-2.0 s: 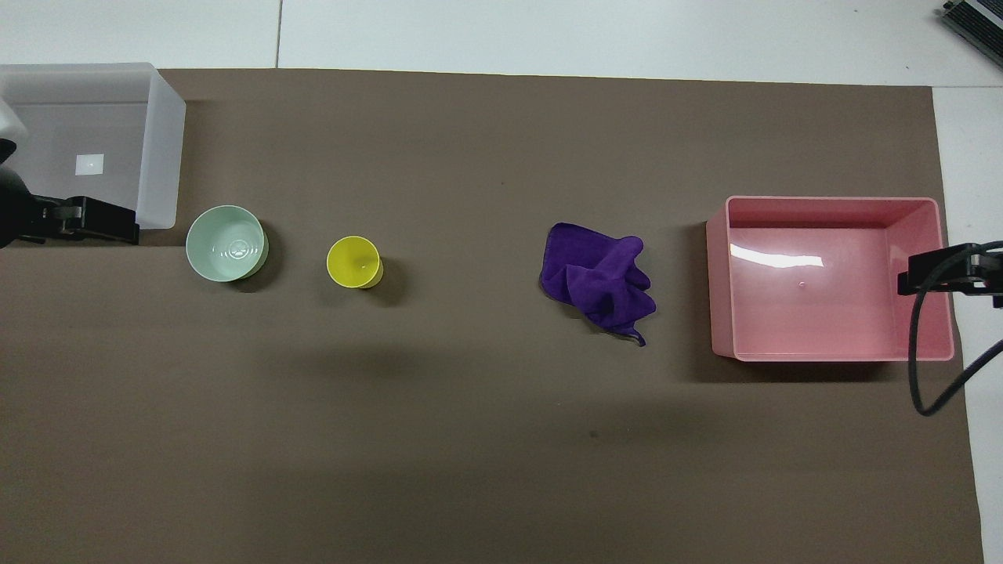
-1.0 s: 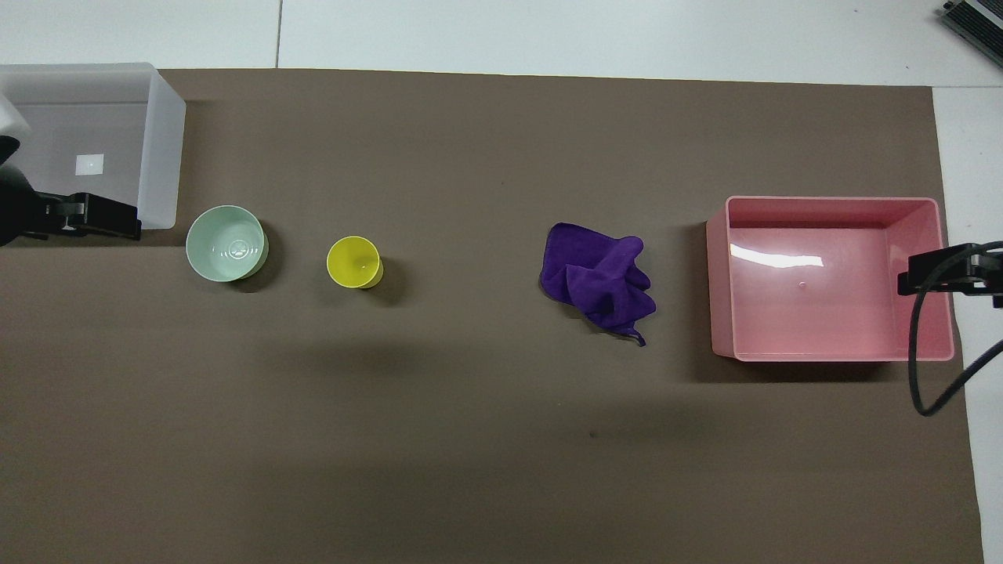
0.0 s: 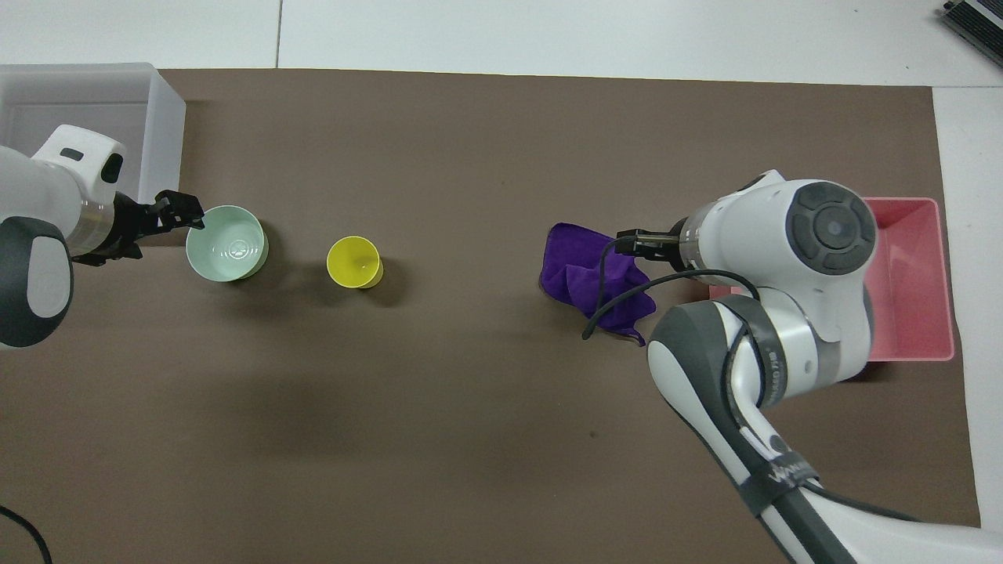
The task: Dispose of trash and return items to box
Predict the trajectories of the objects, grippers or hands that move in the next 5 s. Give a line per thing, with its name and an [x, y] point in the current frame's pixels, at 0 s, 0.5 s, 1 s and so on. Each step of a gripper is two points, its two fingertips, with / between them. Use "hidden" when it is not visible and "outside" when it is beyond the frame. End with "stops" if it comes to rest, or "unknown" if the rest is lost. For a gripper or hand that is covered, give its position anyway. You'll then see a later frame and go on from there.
pale green bowl: [227, 243] [227, 243] [230, 241] [229, 227] [203, 205] [81, 121] [70, 123] [88, 146] [91, 152] [91, 152] hidden
purple cloth: [597, 279] [597, 279] [597, 277] [603, 273] [628, 266] [706, 257] [816, 268] [870, 280] [831, 290] [817, 295] [810, 301]
robot's left gripper: [199, 221]/[142, 248] [212, 236]/[172, 279] [218, 250]/[204, 273] [208, 256]/[208, 257] [136, 194]/[135, 195] [47, 143]/[46, 144] [41, 149]/[40, 150] [60, 170]/[59, 171] [56, 147]/[26, 164] [125, 143]/[61, 163] [289, 207]/[228, 210]
robot's right gripper: [695, 257]/[634, 249] [654, 265]/[599, 259] [632, 278]/[597, 275] [618, 274]/[614, 274] [648, 248]/[643, 247] [715, 245]/[710, 243] [845, 255]/[839, 253] [880, 276]/[875, 275] [841, 286]/[837, 286] [843, 288]/[817, 284] [867, 267]/[807, 259]

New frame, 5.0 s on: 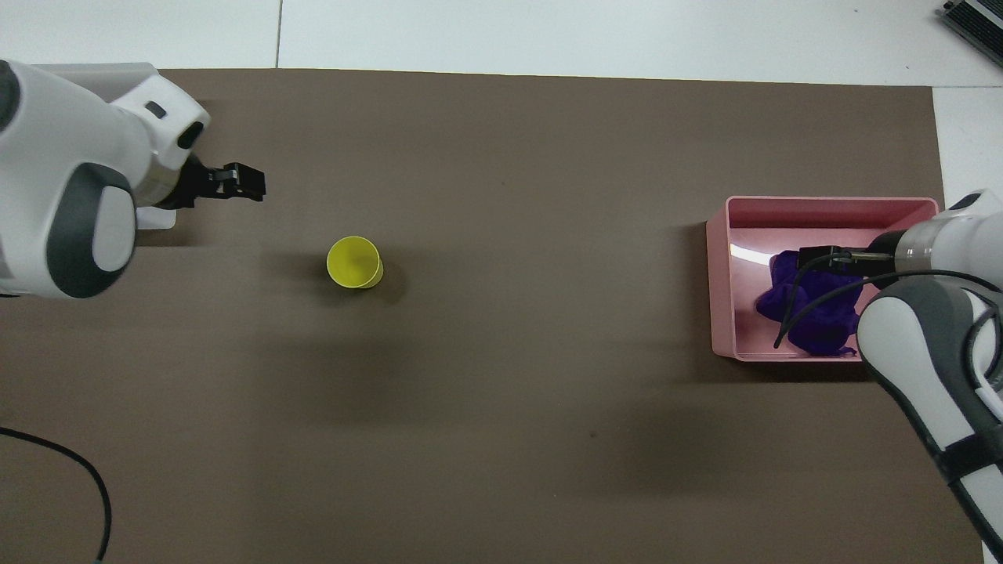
yellow cup: [354, 263] [354, 263] [354, 263] [340, 248] [219, 171] [78, 140] [75, 141] [78, 144] stops
robot's left gripper: [277, 201]/[215, 205] [336, 254]/[279, 248] [344, 261]/[315, 257] [320, 244]/[319, 244] [192, 171]/[190, 171] [43, 138]/[41, 138] [47, 142]/[45, 142] [47, 144]/[45, 144] [61, 148]/[44, 149] [59, 131]/outside [98, 177]/[25, 158]
robot's right gripper: [864, 268]/[804, 261] [920, 269]/[851, 257] outside/[965, 273] outside/[944, 276] [994, 287]/[903, 275] outside/[916, 271] stops

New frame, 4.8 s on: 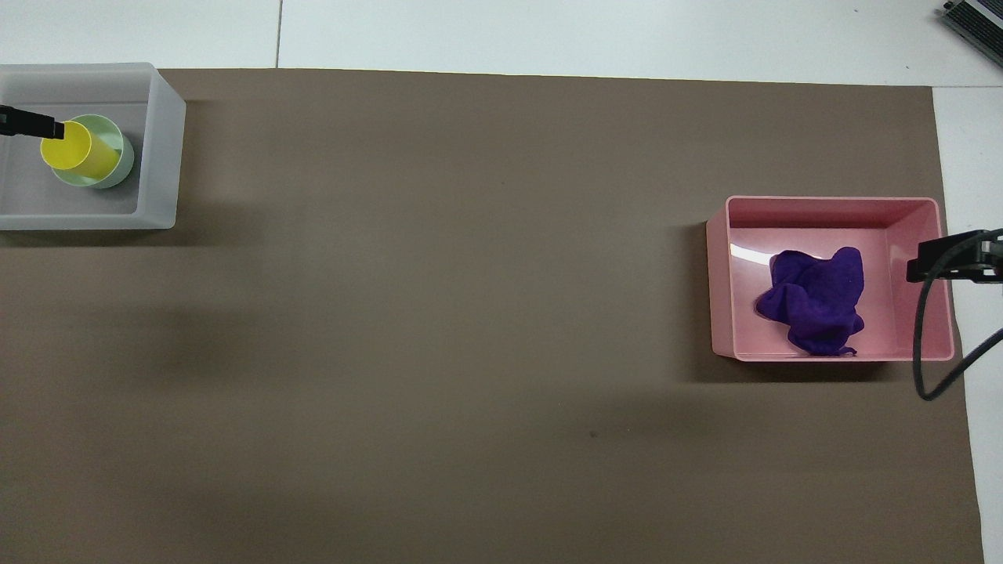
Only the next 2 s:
robot's left gripper: [79, 152]/[10, 136] [133, 201]/[55, 184] [133, 216]/[51, 198] [125, 243]/[40, 223] [124, 260]/[41, 240]

